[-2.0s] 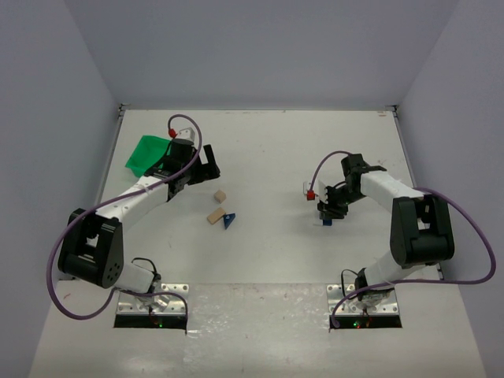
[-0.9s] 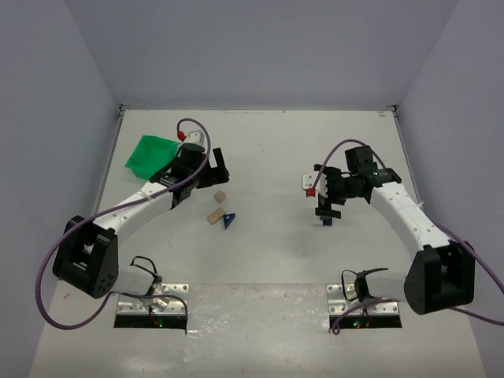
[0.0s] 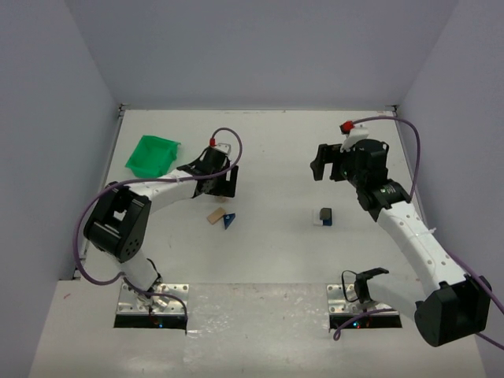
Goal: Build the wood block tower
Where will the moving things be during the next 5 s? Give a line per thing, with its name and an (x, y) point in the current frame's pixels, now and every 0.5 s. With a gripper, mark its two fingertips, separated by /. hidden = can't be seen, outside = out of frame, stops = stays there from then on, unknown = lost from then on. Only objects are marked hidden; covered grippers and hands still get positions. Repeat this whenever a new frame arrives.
small wooden cube: (220, 196) (220, 196) hidden (261, 193) (261, 193) (258, 189) (271, 181) (297, 168) (315, 170) (322, 197) (324, 204)
robot's left gripper: (211, 187)/(232, 192) (217, 193)/(222, 195) (227, 186)/(233, 187) (254, 180)/(257, 183) (256, 188)/(258, 190) (254, 185)/(256, 187) (251, 182)/(256, 186) (230, 161)/(250, 166) (193, 174)/(220, 169) (204, 172)/(231, 169) (202, 174)/(229, 171)
robot's right gripper: (312, 162)/(339, 160) (317, 173)/(344, 174) (299, 193)/(321, 183) (269, 215)/(277, 185) (257, 208)/(262, 182) (250, 198)/(254, 184) (251, 189)/(254, 181) (274, 161)/(278, 155) (319, 183)/(321, 177) (320, 205)/(321, 199) (322, 211)/(323, 205)

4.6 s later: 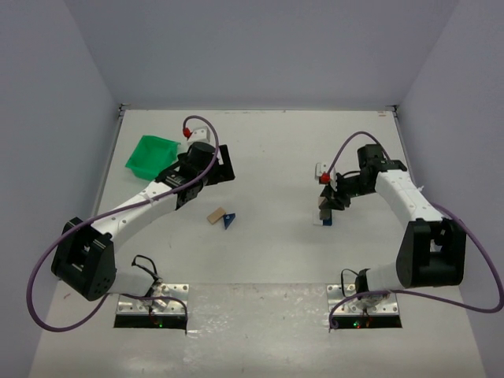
robot's right gripper: (320, 206)/(321, 200) (322, 211)/(323, 205) stops

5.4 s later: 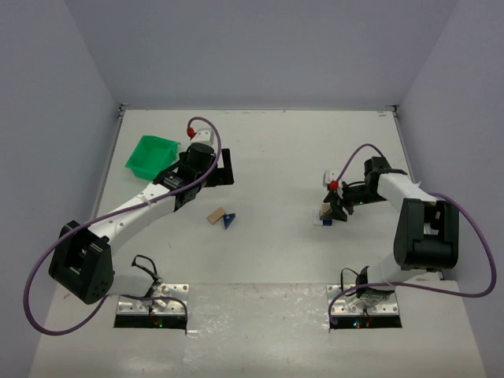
robot's left gripper: (204, 172)/(231, 173) (206, 173)/(233, 173) (204, 167)/(231, 165) (192, 161)/(220, 156) (191, 167)/(218, 163) (191, 166)/(219, 163) (190, 167)/(218, 163) (190, 167)/(217, 163) (190, 167)/(217, 163) (189, 168)/(217, 164) (189, 190)/(215, 183)
robot's right gripper: (323, 217)/(324, 204) (323, 217)/(325, 193) (313, 176)/(322, 150) (309, 145)/(336, 144) (319, 199)/(347, 200) (318, 210)/(345, 208) (320, 210)/(348, 208) (322, 210)/(349, 209) (321, 210)/(349, 208) (317, 205)/(345, 204) (288, 191)/(312, 185)

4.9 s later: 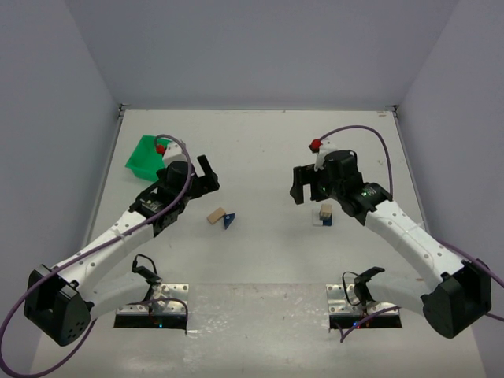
flat rectangular wooden block: (216, 215) (216, 215) (216, 215) (216, 215) (214, 215) (217, 206) (225, 197) (250, 213) (256, 211) (261, 210) (261, 209)
robot's left gripper: (189, 182)/(216, 176) (193, 224)/(218, 218) (192, 229)/(217, 224) (193, 225)/(220, 224) (209, 212)/(224, 213) (211, 207)/(217, 208) (222, 192)/(228, 192) (252, 209)/(255, 213) (262, 207)/(264, 213) stops
robot's right gripper: (292, 190)/(317, 185) (290, 204)/(314, 197) (292, 203)/(316, 196) (294, 204)/(319, 197) (294, 205)/(318, 198) (292, 206)/(316, 199) (289, 202)/(312, 193) (277, 219)/(287, 197) (279, 214)/(276, 184) (274, 214)/(270, 191) (267, 215)/(264, 199)

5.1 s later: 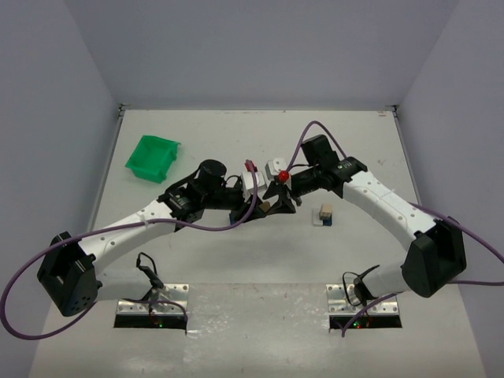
flat rectangular wooden block: (261, 209) (261, 208) (292, 179) (323, 180) (327, 194) (327, 201) (327, 201) (327, 204) (327, 206) (327, 205) (327, 199)
robot's left gripper: (265, 205)/(267, 212) (264, 197)/(268, 217) (251, 174)/(266, 202) (238, 170)/(259, 189) (238, 171)/(259, 189) (240, 169)/(262, 188) (241, 169)/(262, 188) (241, 168)/(262, 187) stops
robot's right gripper: (266, 213)/(263, 201) (266, 210)/(264, 204) (297, 180)/(298, 174) (325, 189)/(327, 184) (331, 198)/(333, 192) (331, 205)/(333, 199) (331, 206)/(333, 200) (331, 209)/(333, 203) (331, 209)/(333, 204) (331, 209)/(333, 204) (331, 202)/(333, 196)

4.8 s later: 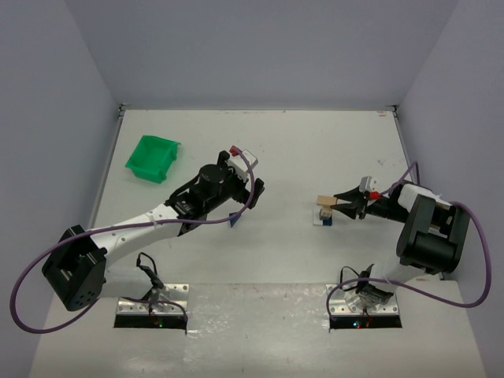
flat rectangular wooden block: (327, 201) (328, 197) (336, 189) (348, 177) (352, 174) (351, 174) (349, 173) (340, 175) (329, 191) (325, 206) (326, 207)
robot's right gripper: (331, 205)/(333, 199) (331, 203)/(333, 197) (337, 193)/(340, 188) (357, 170)/(362, 169) (349, 184)/(361, 179) (346, 181)/(359, 176) (348, 174)/(352, 173) (341, 167)/(344, 163) (327, 194)/(329, 188) (326, 208)/(328, 202) (326, 211)/(327, 205)

